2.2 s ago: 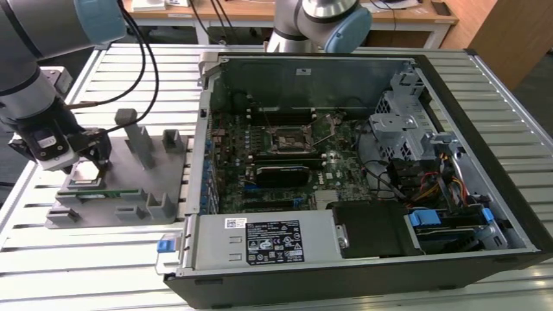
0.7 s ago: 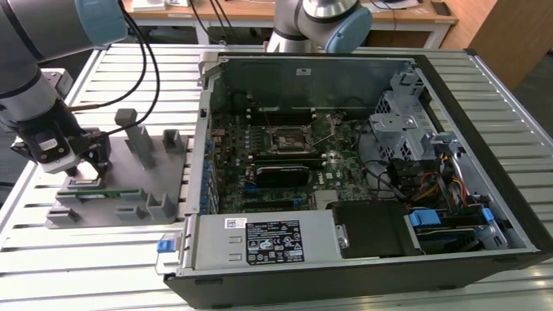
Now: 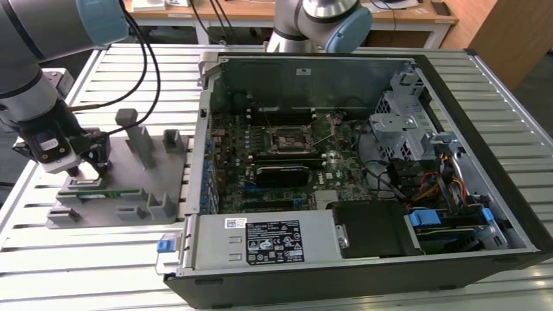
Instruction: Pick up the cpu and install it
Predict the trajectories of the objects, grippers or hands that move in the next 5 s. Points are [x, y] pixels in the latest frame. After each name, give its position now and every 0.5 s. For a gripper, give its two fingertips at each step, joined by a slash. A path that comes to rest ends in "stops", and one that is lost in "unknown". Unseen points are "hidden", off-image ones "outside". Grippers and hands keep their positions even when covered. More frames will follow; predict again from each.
silver square CPU: [86, 173] [84, 171] [82, 168] [78, 163] [74, 158] [68, 151] [62, 142] [55, 132] [47, 123] [38, 111] [29, 100]
gripper: [103, 173]/[78, 175] [102, 173]/[78, 174] [101, 171]/[76, 172] [97, 166]/[72, 167] [93, 160]/[67, 161] [88, 152]/[61, 153] [82, 144]/[55, 145] [76, 135]/[48, 135] [70, 125]/[40, 126] [63, 115]/[33, 115] [57, 104]/[25, 105]

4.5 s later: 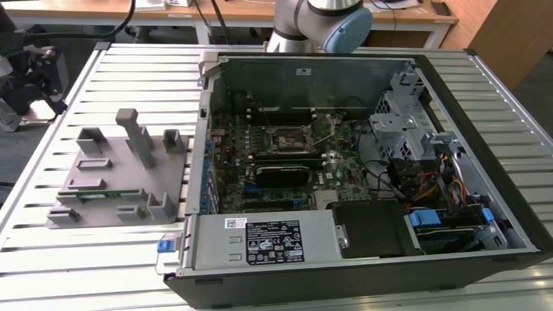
silver square CPU: [38, 111] [29, 100] [23, 91] [21, 84] [18, 78] [21, 74] [34, 74] [46, 73] [59, 73] [74, 73] [93, 74]
gripper: [63, 115]/[33, 115] [57, 104]/[25, 105] [49, 92]/[16, 92] [43, 82]/[9, 82] [42, 77]/[7, 78] [47, 77]/[12, 77] [55, 76]/[20, 77] [63, 76]/[29, 76] [81, 76]/[47, 76] [98, 76]/[65, 77] [115, 77]/[82, 77]

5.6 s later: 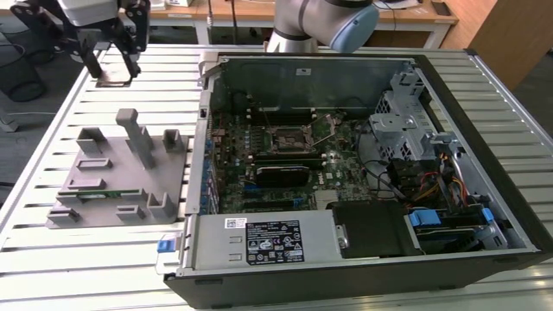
silver square CPU: [114, 75] [131, 75] [148, 75] [165, 76] [182, 76] [199, 78] [215, 80] [231, 82] [247, 82] [261, 81] [271, 79]
gripper: [136, 78]/[103, 78] [152, 78]/[120, 78] [168, 79]/[137, 79] [185, 79]/[154, 79] [201, 79]/[170, 79] [216, 82]/[186, 82] [232, 84]/[203, 84] [247, 85]/[218, 85] [262, 85]/[234, 86] [275, 85]/[248, 85] [285, 83]/[257, 83]

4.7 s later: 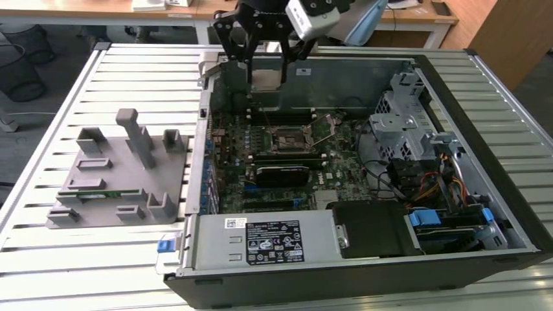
silver square CPU: [266, 81] [274, 78] [284, 76] [298, 76] [307, 76] [314, 77] stops
gripper: [279, 84]/[252, 84] [287, 81]/[260, 81] [296, 80]/[270, 80] [309, 80]/[283, 80] [322, 80]/[296, 80] [325, 80]/[299, 80] [325, 81]/[300, 80] [327, 83]/[301, 79] stops

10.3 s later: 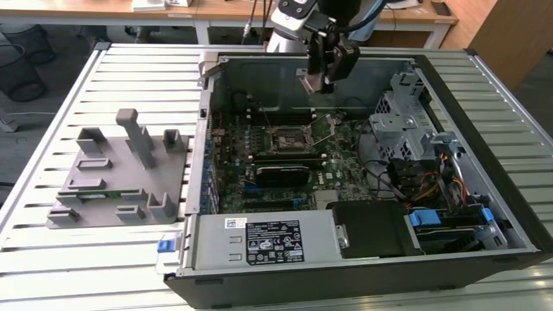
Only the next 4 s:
silver square CPU: [315, 82] [315, 83] [314, 84] [311, 86] [308, 90] [306, 93] [304, 97] [302, 101] [301, 104]
gripper: [324, 95]/[314, 79] [324, 96]/[315, 80] [322, 97]/[315, 80] [318, 99]/[311, 83] [315, 102]/[308, 86] [312, 106]/[306, 90] [310, 110]/[305, 94] [309, 113]/[305, 97] [306, 116]/[302, 100]

